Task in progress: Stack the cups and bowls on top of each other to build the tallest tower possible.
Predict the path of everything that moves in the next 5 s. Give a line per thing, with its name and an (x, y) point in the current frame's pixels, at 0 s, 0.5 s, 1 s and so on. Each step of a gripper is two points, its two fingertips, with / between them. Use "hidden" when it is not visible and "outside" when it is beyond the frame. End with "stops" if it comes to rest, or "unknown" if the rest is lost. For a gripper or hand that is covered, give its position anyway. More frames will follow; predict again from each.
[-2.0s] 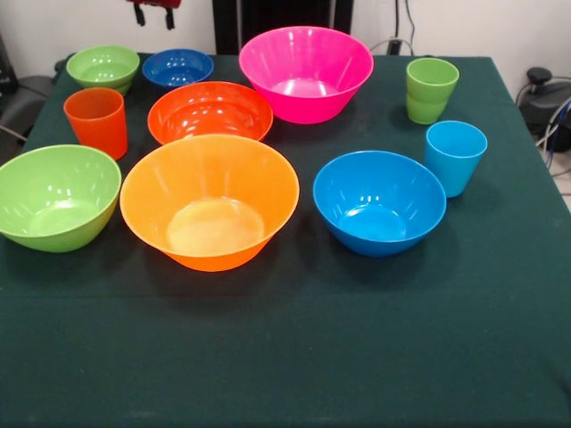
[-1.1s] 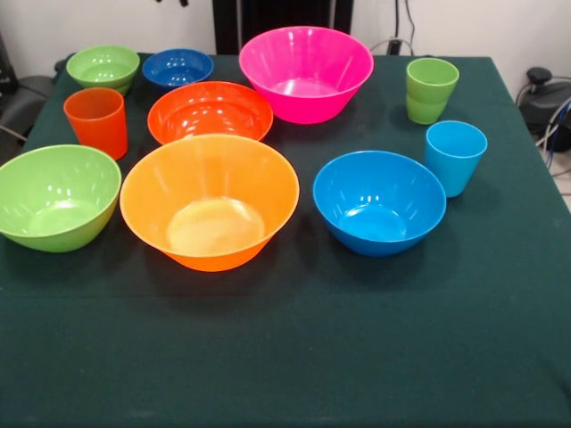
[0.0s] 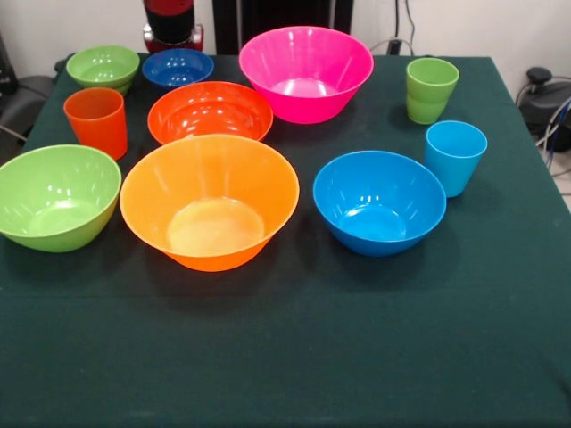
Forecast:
gripper: (191, 75)/(170, 75) (192, 75)/(171, 73) (189, 75)/(168, 71) (189, 68)/(168, 63) (195, 66)/(174, 61) (196, 62)/(175, 57) (197, 61)/(176, 57) (200, 55)/(179, 51) stops

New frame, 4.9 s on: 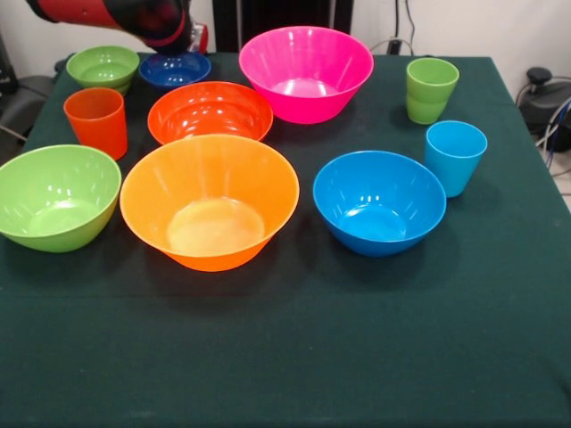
small dark blue bowl: (175, 74) (172, 74) (171, 74) (171, 74) (171, 74) (171, 74) (156, 83) (145, 91) (143, 92) stops
small green bowl: (103, 70) (103, 70) (103, 70) (103, 70) (103, 70) (103, 70) (95, 70) (92, 70) (90, 70) (87, 70) (86, 70)
gripper: (202, 57)/(181, 52) (200, 55)/(178, 50) (199, 49)/(177, 45) (198, 55)/(175, 51) (199, 56)/(176, 52) (199, 57)/(176, 53) (186, 69)/(161, 64) (178, 77)/(152, 72) (167, 72)/(142, 66) (161, 76)/(136, 70) (161, 76)/(135, 70)

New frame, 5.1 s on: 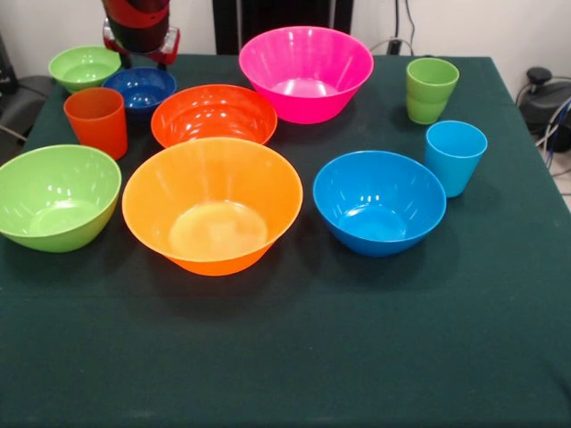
small dark blue bowl: (140, 93) (139, 93) (137, 94) (137, 94) (137, 95) (145, 88) (150, 84) (150, 84) (145, 88) stops
small green bowl: (86, 70) (84, 70) (84, 70) (84, 70) (84, 70) (88, 67) (90, 65) (89, 65) (109, 55) (116, 52) (117, 51)
gripper: (161, 76)/(135, 70) (158, 74)/(132, 67) (147, 61)/(119, 52) (140, 55)/(113, 46) (137, 64)/(110, 55) (151, 87)/(125, 80) (149, 88)/(124, 81) (149, 88)/(124, 80) (136, 84)/(136, 84) stops

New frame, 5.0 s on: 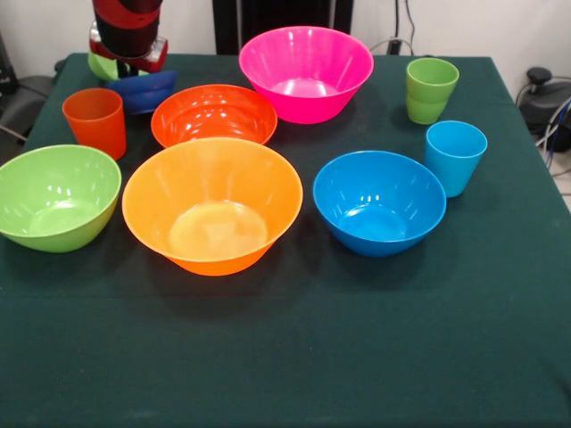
gripper: (132, 84)/(132, 84) (134, 83)/(134, 83) (149, 86)/(124, 77) (149, 86)/(125, 77) (150, 85)/(126, 75) (144, 74)/(119, 63) (143, 73)/(118, 62) (141, 76)/(117, 65) (140, 86)/(116, 76) stops

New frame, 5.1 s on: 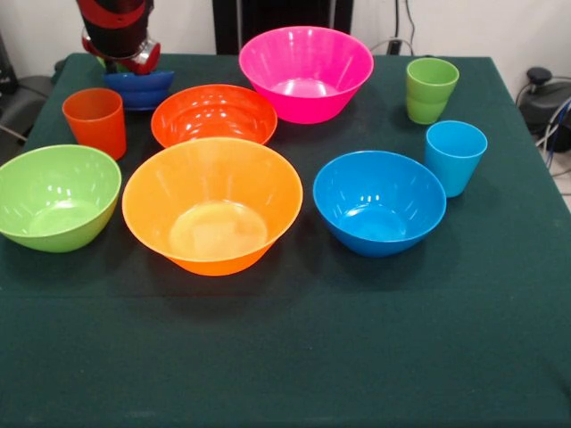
small dark blue bowl: (139, 89) (141, 88) (144, 88) (153, 87) (155, 86) (151, 86) (145, 80) (151, 78) (165, 74) (179, 53) (191, 21)
gripper: (139, 89)/(120, 80) (129, 84)/(122, 80) (129, 83)/(122, 80) (130, 75)/(128, 75) (131, 66)/(131, 66) (128, 62)/(128, 62) (126, 55)/(126, 55) (129, 54)/(129, 54) (153, 53)/(153, 53) (163, 39)/(163, 39) outside

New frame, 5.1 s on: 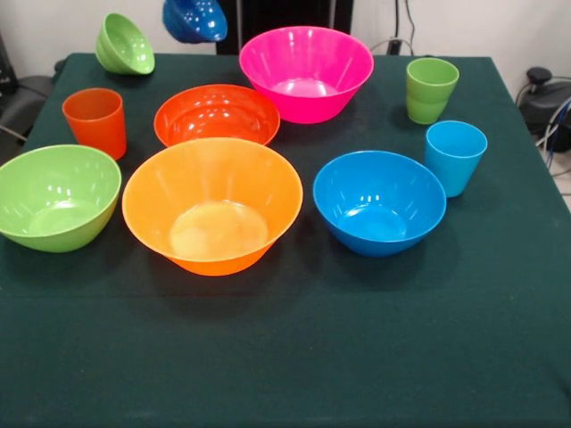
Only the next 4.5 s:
small dark blue bowl: (194, 14) (202, 4) (208, 16) (211, 24) (217, 16) (220, 12) (209, 29) (205, 35) (209, 41) (208, 31)
gripper: outside outside outside outside outside outside (187, 20)/(187, 20) (171, 38)/(171, 38) (185, 29)/(185, 29) (185, 18)/(185, 18)

